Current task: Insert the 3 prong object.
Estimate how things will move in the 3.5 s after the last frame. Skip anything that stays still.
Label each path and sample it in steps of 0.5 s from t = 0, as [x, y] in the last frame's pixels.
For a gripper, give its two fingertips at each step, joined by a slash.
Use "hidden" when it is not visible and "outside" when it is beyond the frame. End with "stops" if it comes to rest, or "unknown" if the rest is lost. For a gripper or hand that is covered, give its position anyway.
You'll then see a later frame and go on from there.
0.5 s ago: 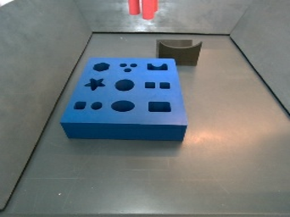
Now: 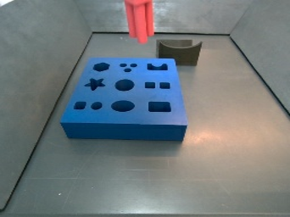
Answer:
red three-prong peg: [140, 16] [136, 25] [132, 34] [129, 42] [127, 44] [126, 47] [127, 51] [126, 60]
robot gripper: outside outside outside [114, 39]/[141, 42] [113, 42]/[139, 44] [113, 45]/[137, 47] [114, 49]/[138, 53] [114, 58]/[137, 62]

